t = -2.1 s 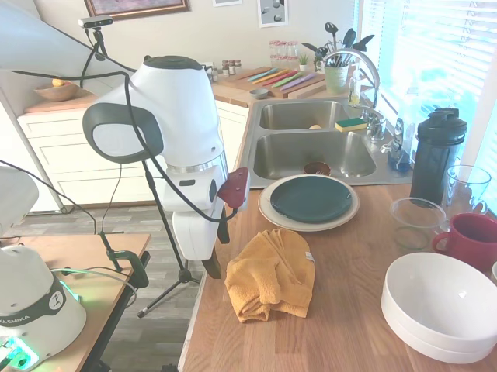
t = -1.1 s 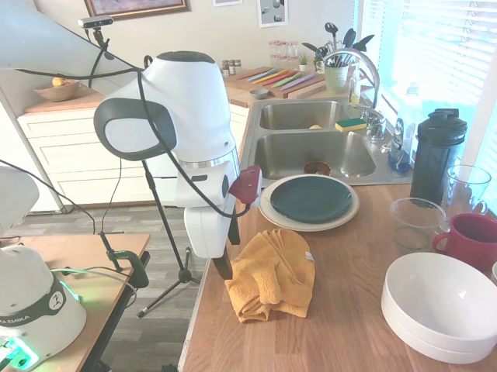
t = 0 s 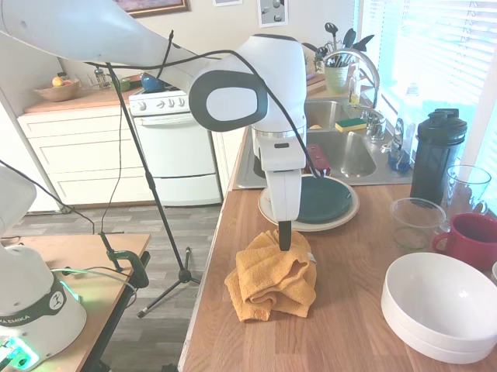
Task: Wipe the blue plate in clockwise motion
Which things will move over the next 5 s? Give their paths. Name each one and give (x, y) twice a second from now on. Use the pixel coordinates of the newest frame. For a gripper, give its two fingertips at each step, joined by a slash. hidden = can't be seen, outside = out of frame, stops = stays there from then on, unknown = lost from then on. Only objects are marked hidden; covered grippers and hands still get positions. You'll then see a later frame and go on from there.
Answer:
orange towel: (273, 276) (272, 277) (271, 275) (271, 275) (272, 276) (274, 280) (274, 281) (274, 281) (275, 273) (282, 237) (289, 201)
gripper: (285, 245)/(283, 221) (283, 259)/(278, 236) (262, 220)/(259, 200) (260, 234)/(254, 215) (279, 255)/(269, 236) (292, 267)/(283, 250) (292, 268)/(284, 252) (289, 265)/(285, 255) (287, 258)/(286, 256) (286, 231)/(286, 231) (299, 173)/(299, 173)

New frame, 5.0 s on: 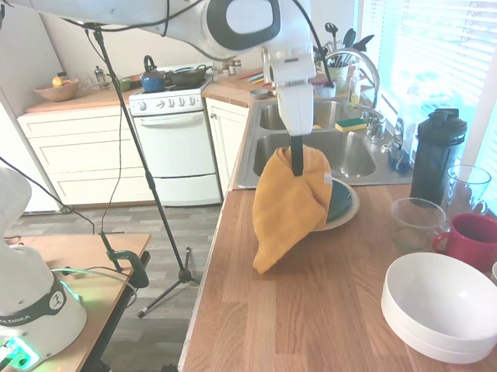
orange towel: (289, 201) (303, 180) (318, 160) (321, 164) (317, 183) (313, 202) (296, 199) (288, 196) (304, 196) (308, 207) (308, 214)
dark blue plate: (311, 199) (311, 199) (311, 199) (311, 199) (310, 200) (310, 200) (303, 208) (297, 214) stops
large cream plate: (309, 203) (309, 203) (309, 203) (309, 203) (309, 203) (309, 203) (303, 212) (297, 219) stops
gripper: (299, 173)/(299, 173) (305, 103)/(305, 103) (325, 112)/(325, 112) (339, 136)/(339, 136) (340, 174)/(340, 174) (311, 204)/(311, 204) (272, 213)/(272, 213) (271, 203)/(271, 203) (309, 204)/(309, 204) (323, 220)/(323, 220) (300, 225)/(300, 225)

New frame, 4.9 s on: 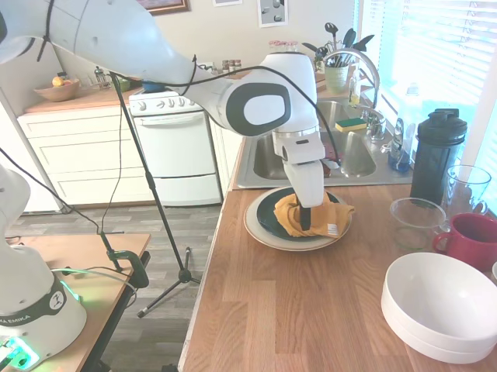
orange towel: (311, 215) (292, 206) (293, 195) (308, 195) (320, 209) (312, 215) (299, 204) (292, 219) (285, 241) (279, 263) (274, 284)
gripper: (306, 225)/(306, 225) (282, 214)/(282, 214) (285, 202)/(285, 202) (317, 207)/(317, 207) (331, 223)/(331, 223) (308, 225)/(308, 225) (287, 210)/(287, 210) (288, 179)/(288, 179) (284, 151)/(284, 151) (286, 216)/(286, 216) (265, 265)/(265, 265)

